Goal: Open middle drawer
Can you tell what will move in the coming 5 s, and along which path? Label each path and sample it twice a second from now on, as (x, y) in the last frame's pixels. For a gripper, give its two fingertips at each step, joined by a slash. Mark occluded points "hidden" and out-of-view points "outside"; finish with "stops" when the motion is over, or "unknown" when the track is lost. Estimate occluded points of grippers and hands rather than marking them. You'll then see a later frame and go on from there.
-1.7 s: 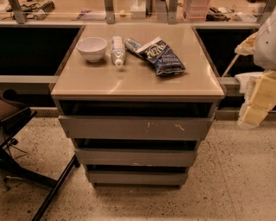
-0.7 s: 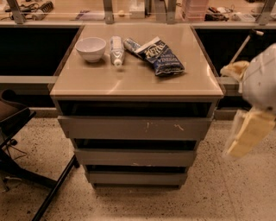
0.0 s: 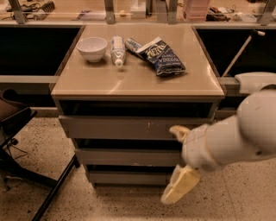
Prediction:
robot gripper: (171, 129)/(165, 202) (158, 158)/(148, 216) (153, 167)/(139, 219) (152, 164)/(134, 211) (151, 157)/(126, 196) (153, 152)/(127, 188) (156, 145)/(132, 177) (159, 138)/(136, 168) (160, 138)/(136, 168) (162, 138)/(137, 168) (165, 138)/(139, 167)

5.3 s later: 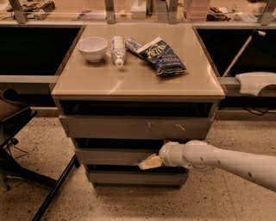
robot gripper: (166, 138)/(140, 166) (170, 138)/(143, 165) (169, 142)/(142, 170) (168, 145)/(142, 173) (168, 144)/(143, 172) (167, 141)/(144, 165) (163, 143)/(144, 162) (158, 148)/(147, 157) (157, 152)/(151, 158) (158, 158)/(157, 162) (163, 167)/(162, 171)

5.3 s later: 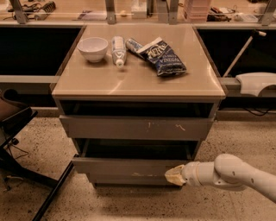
robot gripper: (166, 173)/(166, 176) (167, 172)/(164, 178) (170, 168)/(161, 183) (177, 161)/(160, 190) (177, 155)/(157, 193) (176, 151)/(155, 191) (174, 149)/(153, 187) (172, 148)/(151, 182) (169, 147)/(149, 178) (166, 147)/(149, 175) (162, 152)/(150, 171)

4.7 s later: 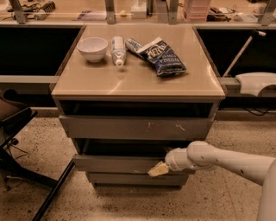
gray drawer: (136, 158) (136, 159) (136, 161) (135, 164) (135, 165) (135, 166) (135, 167) (135, 168) stops
robot gripper: (165, 148)/(149, 174) (160, 154)/(151, 170) (158, 160)/(152, 171) (159, 165)/(153, 175) (159, 168)/(154, 178) (161, 170)/(155, 180) (162, 173)/(156, 182) (162, 175)/(157, 184) (163, 177)/(157, 186) stops

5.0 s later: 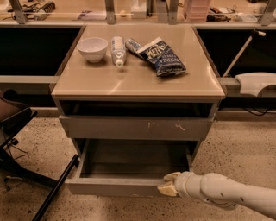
robot gripper: (164, 178)/(158, 188) (165, 179)/(159, 189) (166, 180)/(159, 190) (167, 181)/(160, 192) (169, 183)/(161, 193) (171, 186)/(165, 196) (173, 187)/(167, 197) (174, 188)/(169, 197) (178, 193)/(176, 196) (196, 214)/(195, 215) outside

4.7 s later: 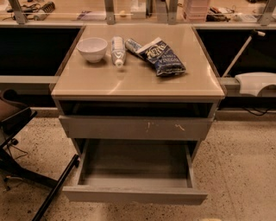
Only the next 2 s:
robot gripper: (203, 219)/(202, 219) outside outside outside (225, 217)/(207, 219)

